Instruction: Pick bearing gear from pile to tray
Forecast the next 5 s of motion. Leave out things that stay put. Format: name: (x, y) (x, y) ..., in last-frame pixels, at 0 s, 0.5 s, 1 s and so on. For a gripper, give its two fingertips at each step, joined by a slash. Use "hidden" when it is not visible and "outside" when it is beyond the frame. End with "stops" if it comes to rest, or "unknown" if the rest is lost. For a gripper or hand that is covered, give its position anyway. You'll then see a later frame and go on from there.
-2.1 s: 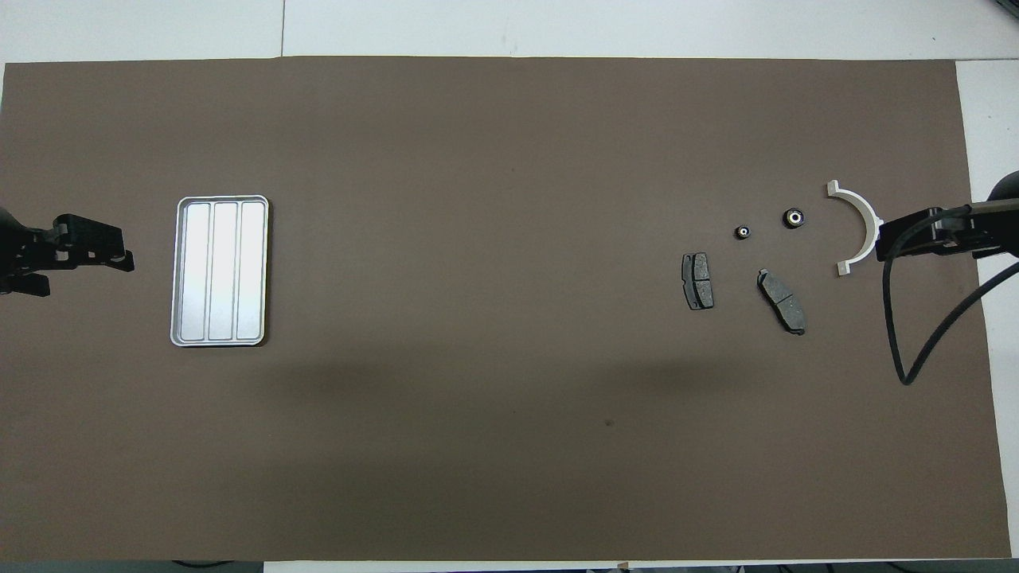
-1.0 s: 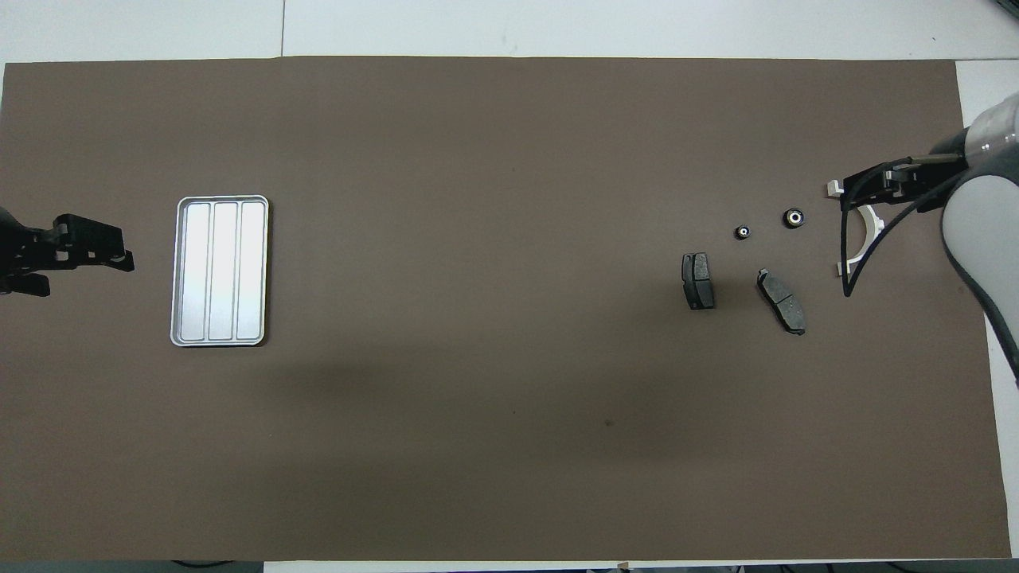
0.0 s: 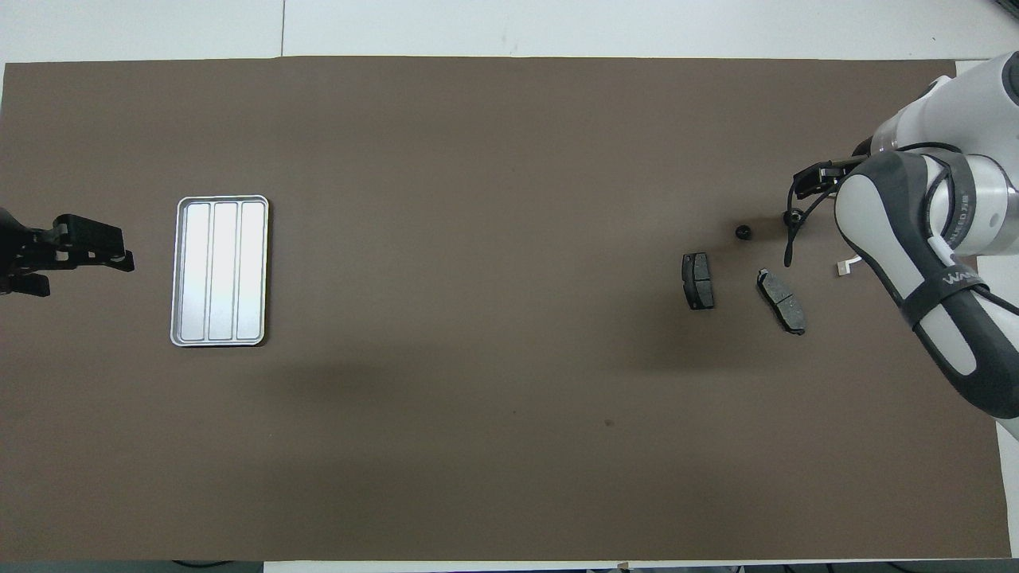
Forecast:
large black bearing gear: (793, 218) (793, 218) hidden hidden hidden hidden hidden hidden hidden hidden (505, 282)
robot's left gripper: (123, 260)/(43, 284) (123, 260)/(43, 284) (123, 260)/(43, 284) (123, 260)/(43, 284) (123, 260)/(43, 284) (123, 260)/(43, 284) (139, 251)/(58, 272) (183, 249)/(103, 271) (262, 252)/(195, 289) (272, 235)/(219, 287) (321, 235)/(268, 281)
robot's right gripper: (861, 188)/(801, 192) (826, 193)/(771, 198) (818, 204)/(763, 209) (801, 213)/(771, 216) (797, 194)/(776, 197) (702, 187)/(678, 188) (561, 250)/(537, 249) (511, 268)/(489, 268) (509, 271)/(489, 271) (514, 276)/(494, 276) (525, 275)/(492, 275)

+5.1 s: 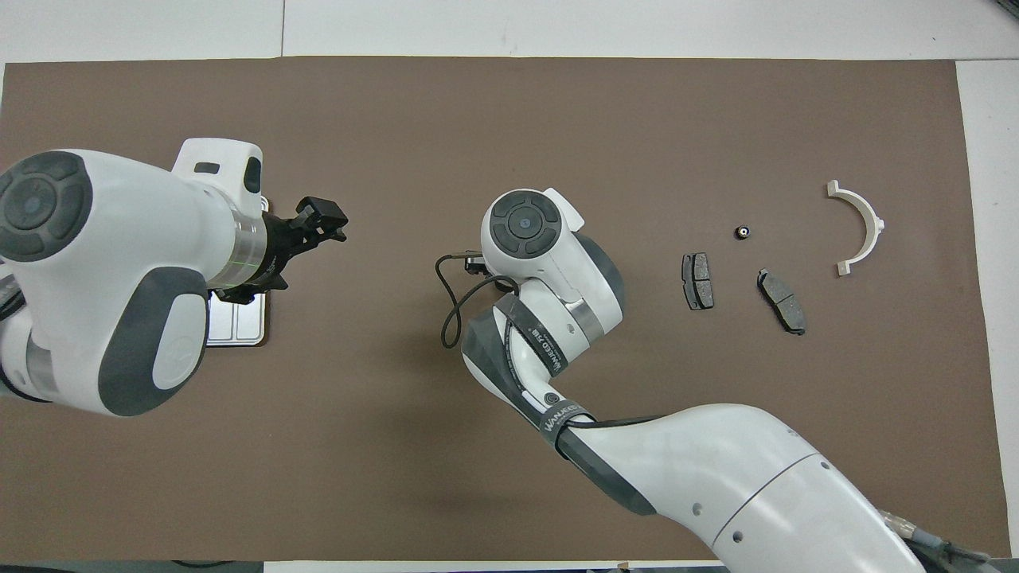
large black bearing gear: (505, 282) (505, 282) hidden hidden hidden hidden hidden hidden hidden hidden (316, 292)
robot's left gripper: (335, 233)/(281, 278) (382, 211)/(328, 249) (473, 234)/(421, 259) (521, 248)/(471, 271) (522, 255)/(474, 279) (522, 264)/(484, 286) (526, 268)/(488, 290) (522, 268)/(493, 286) (514, 272)/(497, 282) (439, 265)/(420, 276) (319, 287)/(298, 295)
robot's right gripper: (533, 271)/(492, 270) (665, 188)/(605, 191) (789, 165)/(730, 175) (779, 196)/(723, 207) (768, 213)/(715, 224) (769, 218)/(716, 229) (770, 224)/(721, 235) (752, 228)/(732, 232) (776, 192)/(761, 195) (805, 163)/(788, 167) (638, 200)/(621, 200)

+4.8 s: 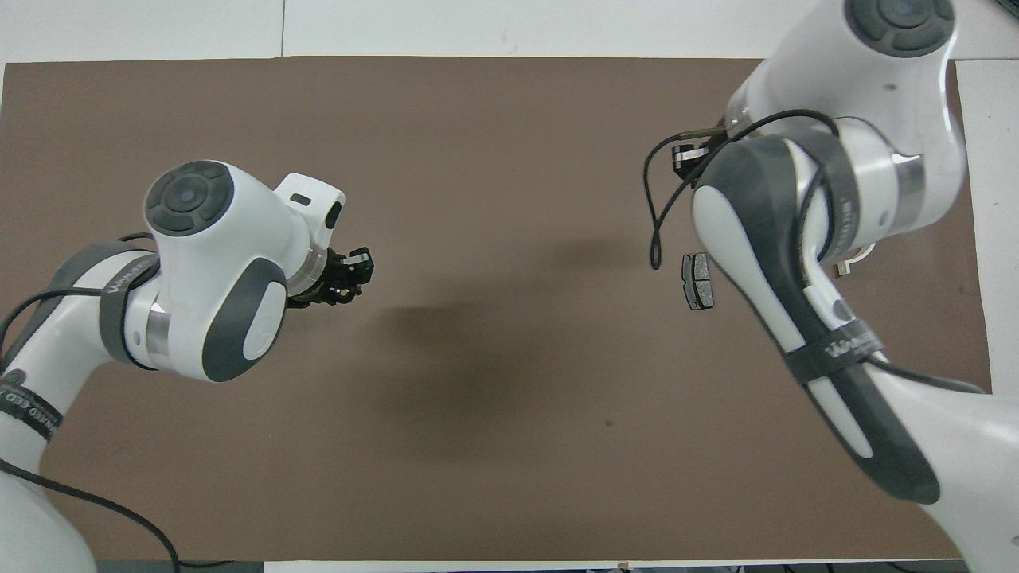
large black bearing gear: (347, 293) (258, 290) (233, 299) (240, 305) (244, 311) (245, 312) (245, 312) (245, 312) (245, 312) hidden hidden
robot's left gripper: (358, 285)/(336, 294) (263, 288)/(241, 293) (238, 294)/(217, 299) (246, 300)/(226, 305) (250, 306)/(230, 311) (252, 306)/(232, 311) (255, 305)/(217, 313) (246, 280)/(206, 289) (320, 258)/(280, 273) (429, 241)/(391, 263) (495, 248)/(458, 267)
robot's right gripper: (713, 179)/(695, 180) (542, 239)/(525, 238) (497, 266)/(482, 265) (496, 270)/(482, 269) (498, 275)/(484, 274) (522, 260)/(470, 254) (651, 165)/(590, 167) (823, 145)/(754, 158) (927, 206)/(847, 212) (949, 226)/(863, 232) (922, 218)/(835, 229)

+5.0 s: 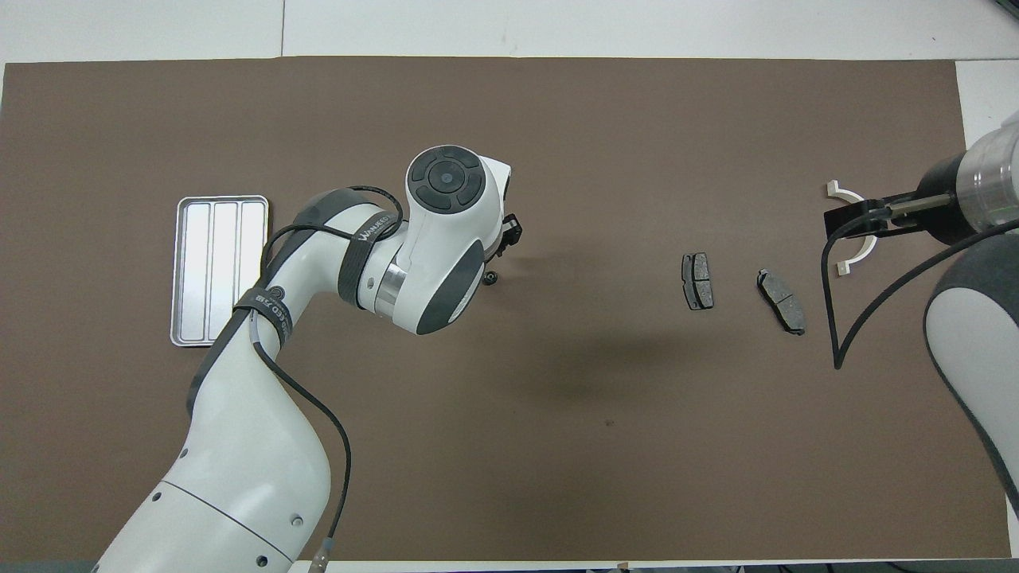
small black bearing gear: (490, 277) (490, 277) hidden hidden hidden (382, 247) (307, 263) (223, 278) (200, 292) (199, 306) (201, 311)
robot's left gripper: (495, 248)/(458, 268) (497, 249)/(462, 269) (506, 262)/(472, 281) (504, 266)/(475, 282) (497, 269)/(485, 276) (436, 252)/(424, 259) (287, 254)/(272, 259) (217, 270)/(202, 274) (202, 286)/(188, 290) (200, 301)/(186, 305) (204, 306)/(190, 310)
robot's right gripper: (921, 218)/(834, 229) (949, 211)/(860, 219) (976, 211)/(885, 216) (962, 219)/(874, 222) (954, 252)/(868, 256) stops

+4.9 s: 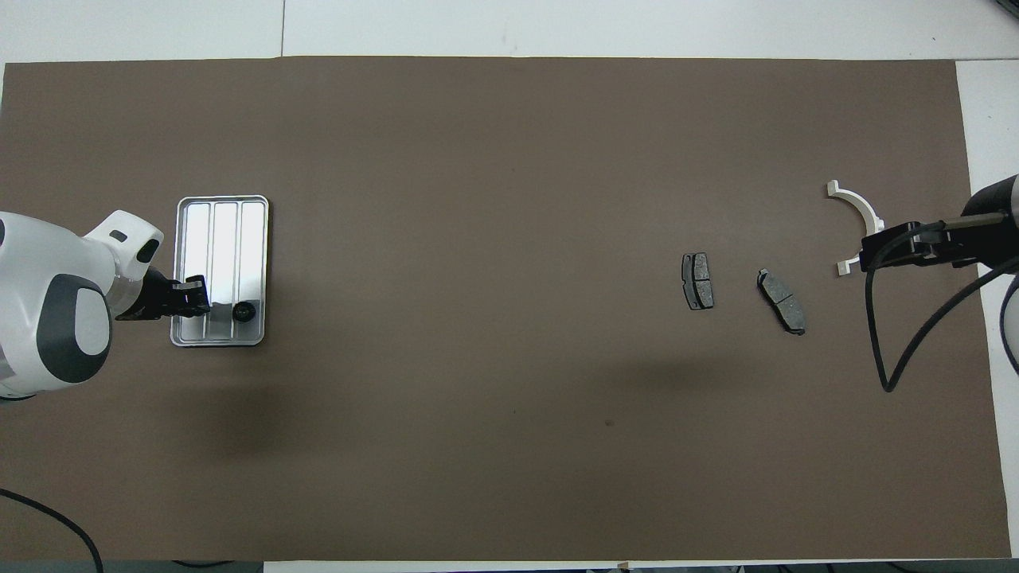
robot's left gripper: (202, 303)/(188, 307) (210, 306)/(186, 313) (201, 279)/(156, 293) (206, 239)/(146, 256) (265, 227)/(206, 251) (259, 228)/(200, 253) (144, 242)/(67, 273) (90, 306)/(3, 339) (103, 278)/(21, 305) (109, 270)/(28, 294) (122, 268)/(42, 291)

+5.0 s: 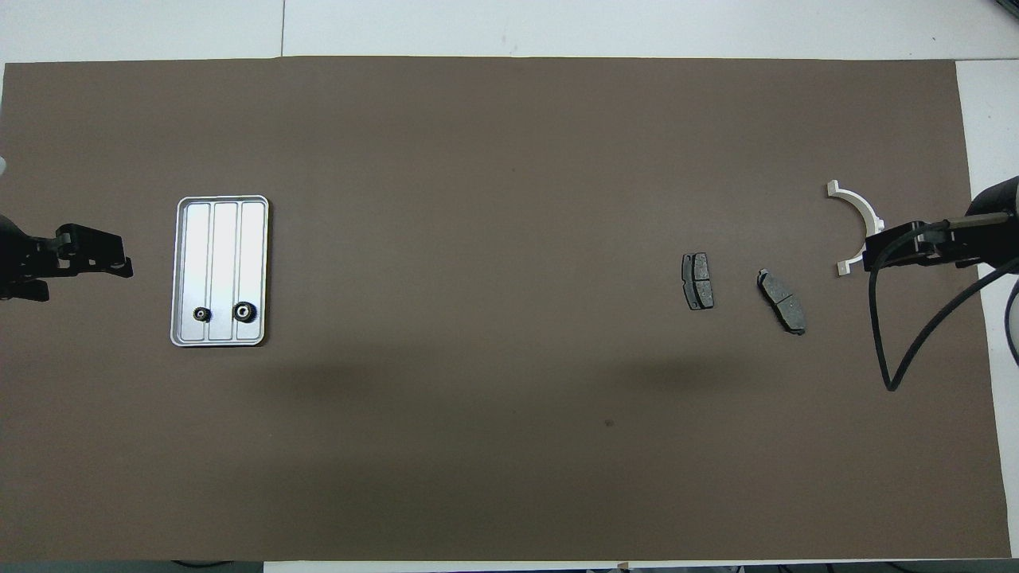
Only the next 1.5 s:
robot's left gripper: (121, 267)/(42, 290) (119, 267)/(37, 283) (113, 258)/(30, 270) (111, 256)/(27, 268)

